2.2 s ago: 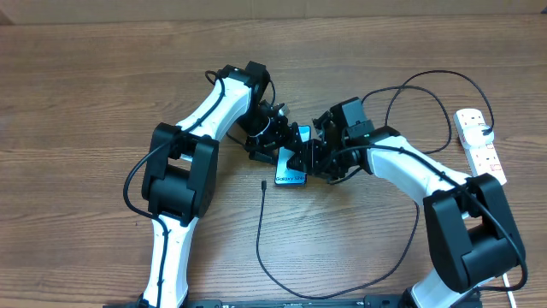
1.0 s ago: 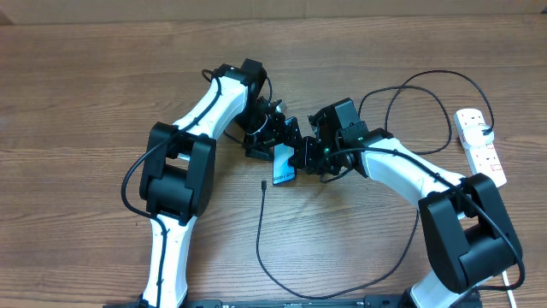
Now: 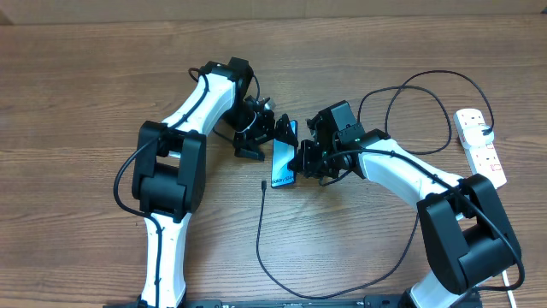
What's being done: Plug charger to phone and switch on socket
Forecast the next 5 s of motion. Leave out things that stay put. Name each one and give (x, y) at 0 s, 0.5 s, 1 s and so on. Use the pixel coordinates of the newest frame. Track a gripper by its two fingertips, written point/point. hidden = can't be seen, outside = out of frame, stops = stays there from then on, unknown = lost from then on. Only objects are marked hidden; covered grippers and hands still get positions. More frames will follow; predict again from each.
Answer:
blue-screen Galaxy phone: (285, 154) (287, 154) (290, 154) (295, 153) (304, 152) stops
robot's left gripper: (265, 158)/(296, 145) (256, 157)/(287, 143) (223, 156)/(252, 137) (211, 155)/(242, 138) (213, 127)/(243, 113) (214, 121)/(243, 108) stops
robot's right gripper: (293, 167)/(293, 167) (293, 166)/(293, 166) (294, 166)/(294, 166) (308, 167)/(308, 167) (313, 167)/(313, 167) (306, 166)/(306, 166) (306, 165)/(307, 165) (307, 164)/(308, 164) (307, 164)/(308, 164) (304, 163)/(310, 163) (299, 163)/(304, 163)

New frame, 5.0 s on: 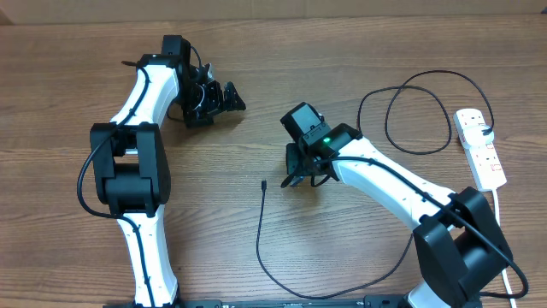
blue-screen Galaxy phone: (303, 151) (302, 148) (301, 142) (299, 140) (299, 138) (296, 137) (294, 138) (291, 139) (301, 140) (336, 163) (340, 166)
robot's left gripper: (214, 121)/(243, 108) (214, 121)/(243, 108) (214, 121)/(243, 108) (214, 121)/(243, 108) (214, 121)/(243, 108) (214, 121)/(243, 108) (214, 121)/(243, 108) (214, 120)/(243, 107) (219, 133)/(247, 116) (228, 130)/(253, 113) (226, 129)/(252, 113)
robot's right gripper: (299, 163)/(305, 163) (297, 160)/(301, 160) (293, 155)/(300, 155) (295, 151)/(295, 151) (294, 146)/(294, 146) (294, 148)/(297, 148) (292, 150)/(292, 150) (300, 145)/(300, 145) (313, 147)/(313, 147) (343, 177)/(343, 177) (343, 178)/(343, 178)

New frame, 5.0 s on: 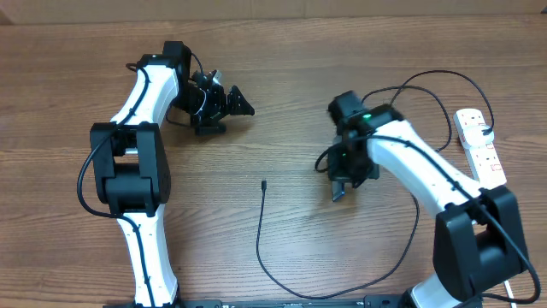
blue-screen Galaxy phone: (340, 166) (341, 164) (340, 163) (335, 157) (334, 156) (335, 150) (329, 128) (314, 124) (305, 124) (319, 112) (312, 105)
robot's left gripper: (226, 129)/(252, 113) (223, 130)/(250, 115) (223, 130)/(250, 115) (242, 122)/(261, 105) (245, 121)/(262, 103) (257, 112)/(264, 94) (272, 116)/(271, 99) (291, 118)/(291, 108) (299, 107)/(298, 102) (273, 94)/(271, 84) (276, 93)/(274, 85)
robot's right gripper: (343, 178)/(343, 178) (339, 174)/(348, 175) (335, 173)/(345, 174) (333, 168)/(337, 168) (338, 168)/(340, 168) (340, 168)/(340, 168) (332, 142)/(332, 142) (320, 138)/(320, 138) (312, 138)/(312, 138) (324, 126)/(324, 126) (317, 120)/(317, 120)

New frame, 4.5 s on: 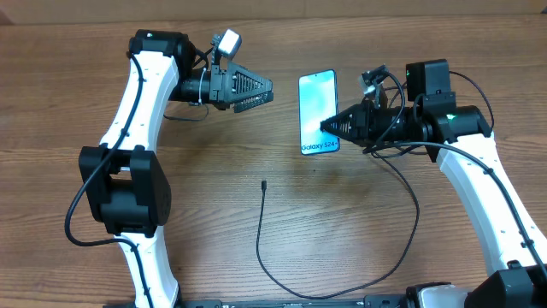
blue-screen Galaxy phone: (319, 112) (312, 105) (306, 105) (302, 108) (300, 102) (300, 99) (303, 105) (306, 112) (300, 115) (291, 118) (278, 117)
robot's left gripper: (273, 94)/(271, 84) (276, 93)/(274, 85) (299, 102)/(298, 93) (305, 92)/(305, 84) (305, 91)/(306, 84) (307, 91)/(307, 87) (309, 90)/(309, 89) (315, 105)/(315, 105) (317, 109)/(317, 108) (309, 114)/(310, 114) (265, 104)/(265, 104)
robot's right gripper: (324, 126)/(324, 126) (317, 120)/(317, 120) (316, 119)/(316, 119) (308, 124)/(308, 124) (305, 118)/(305, 118) (305, 112)/(305, 112) (301, 115)/(312, 124) (295, 119)/(315, 132) (287, 124)/(310, 135) (327, 123)/(352, 138) (336, 147)/(364, 159)

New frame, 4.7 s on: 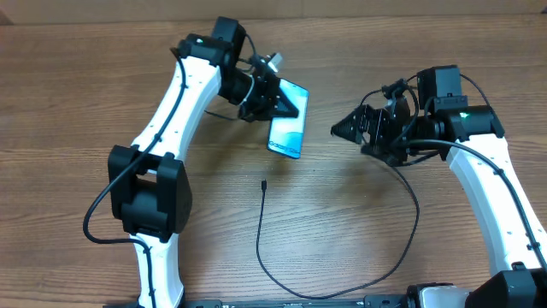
blue-screen Galaxy phone: (288, 119) (272, 116) (256, 114) (234, 111) (209, 107) (200, 106) (200, 106) (200, 106) (200, 106) (202, 104) (205, 98)
robot's left gripper: (292, 114)/(292, 114) (255, 103)/(255, 103) (256, 109)/(256, 108) (248, 105)/(248, 104) (202, 102)/(202, 101) (203, 102)/(204, 102) (203, 102)/(204, 102) (203, 102)/(204, 102) (203, 102)/(204, 102) (207, 99)/(207, 99) (208, 97)/(208, 97)
robot's right gripper: (335, 134)/(363, 150) (335, 153)/(351, 159) (302, 180)/(302, 180) (266, 201)/(280, 200) (263, 186)/(277, 186) (266, 186)/(268, 186) (266, 181)/(275, 181) (269, 184)/(276, 184) (272, 185)/(274, 185) (266, 183)/(271, 183) (270, 182)/(270, 182)

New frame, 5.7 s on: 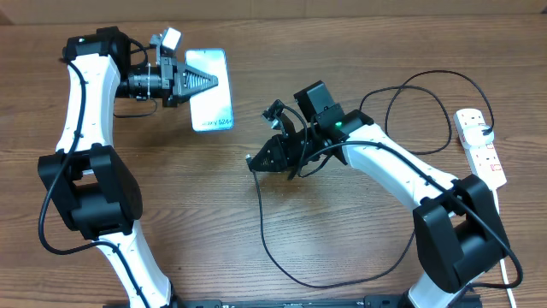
blue-screen Galaxy phone: (209, 90) (215, 86) (222, 95) (230, 105) (233, 110) (232, 108) (223, 104) (222, 99) stops
black charger cable plug: (250, 161) (240, 163) (249, 164) (258, 166) (248, 169) (233, 164) (230, 157) (229, 156) (228, 154) (227, 150) (227, 148)
robot's left gripper: (217, 82)/(217, 81) (220, 76)/(220, 76) (218, 73)/(218, 73) (234, 96)/(234, 96) (241, 100)/(241, 100) (239, 98)/(239, 98) (230, 93)/(230, 93) (229, 86)/(229, 86) stops
robot's right gripper: (253, 167)/(253, 167) (245, 170)/(245, 170) (264, 164)/(264, 164) (274, 180)/(274, 180) (253, 179)/(253, 179) (237, 173)/(237, 173) (233, 164)/(233, 164) (232, 165)/(232, 165) (232, 164)/(232, 164) (231, 160)/(231, 160) (231, 158)/(231, 158)

